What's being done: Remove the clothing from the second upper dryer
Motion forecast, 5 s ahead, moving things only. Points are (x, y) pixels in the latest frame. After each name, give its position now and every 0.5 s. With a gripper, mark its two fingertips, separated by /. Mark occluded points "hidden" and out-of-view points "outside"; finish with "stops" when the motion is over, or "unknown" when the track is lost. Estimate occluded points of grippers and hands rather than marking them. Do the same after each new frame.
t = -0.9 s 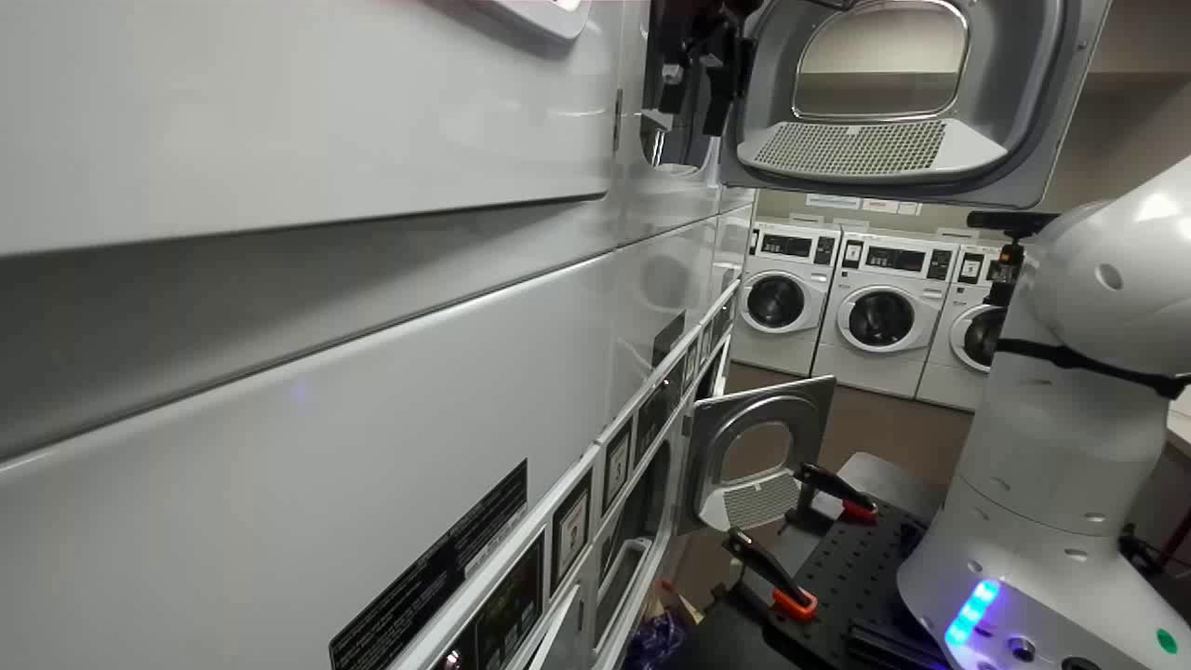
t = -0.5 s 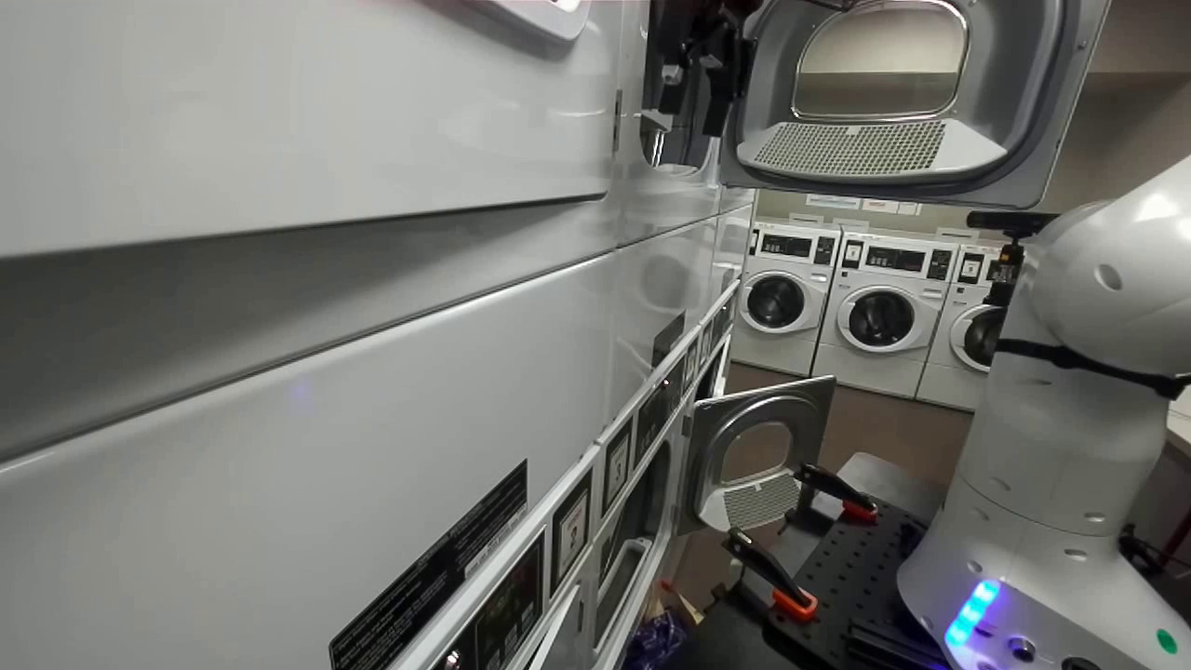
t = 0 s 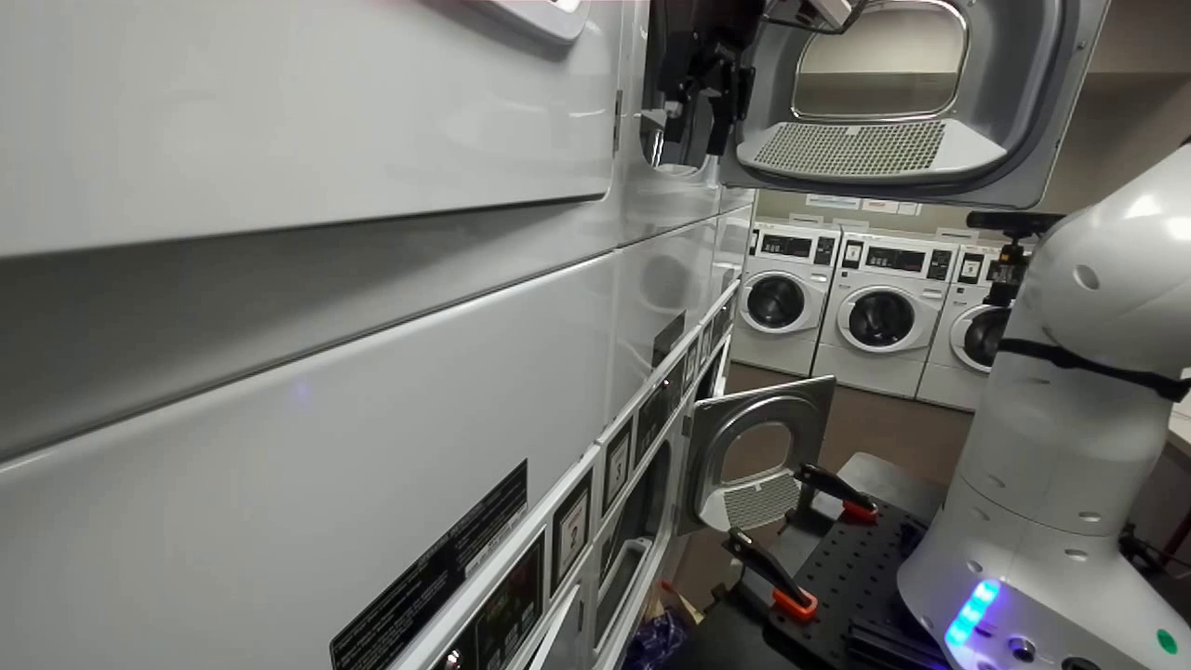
beige clothing: hidden hidden hidden hidden hidden hidden hidden hidden hidden (631, 140) (659, 119)
gripper: (710, 155)/(671, 143) (694, 168)/(660, 161) (655, 148)/(620, 143) (621, 141)/(585, 132) (628, 150)/(593, 143) (615, 176)/(580, 167) (593, 175)/(578, 171) (591, 173)/(590, 173) (611, 148)/(610, 148) (666, 131)/(664, 131) (711, 109)/(709, 109)

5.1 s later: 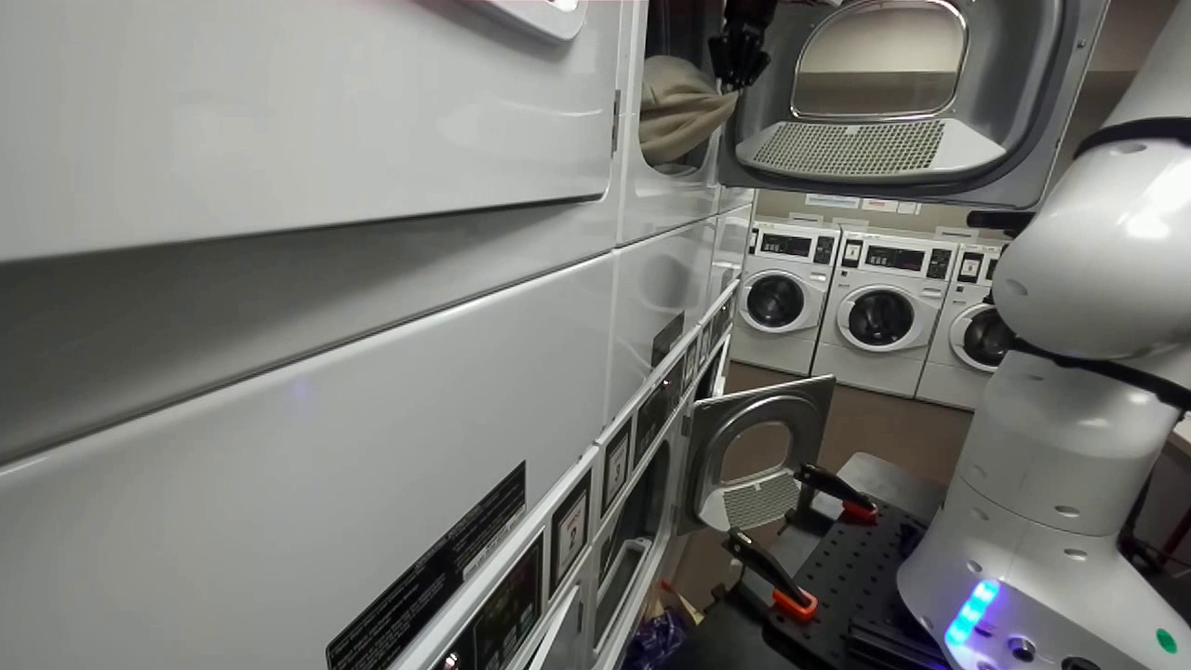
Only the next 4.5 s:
beige clothing: (666, 113) (718, 163) (796, 282) (873, 402) (834, 424) (718, 447) (748, 456) hidden hidden hidden
gripper: (727, 112)/(726, 111) (793, 171)/(793, 171) (893, 245)/(893, 246) (900, 289)/(900, 290) (833, 310)/(832, 310) (789, 297)/(788, 298) (781, 294)/(777, 296) (782, 270)/(755, 277) (768, 243)/(726, 248) (733, 178)/(690, 172)

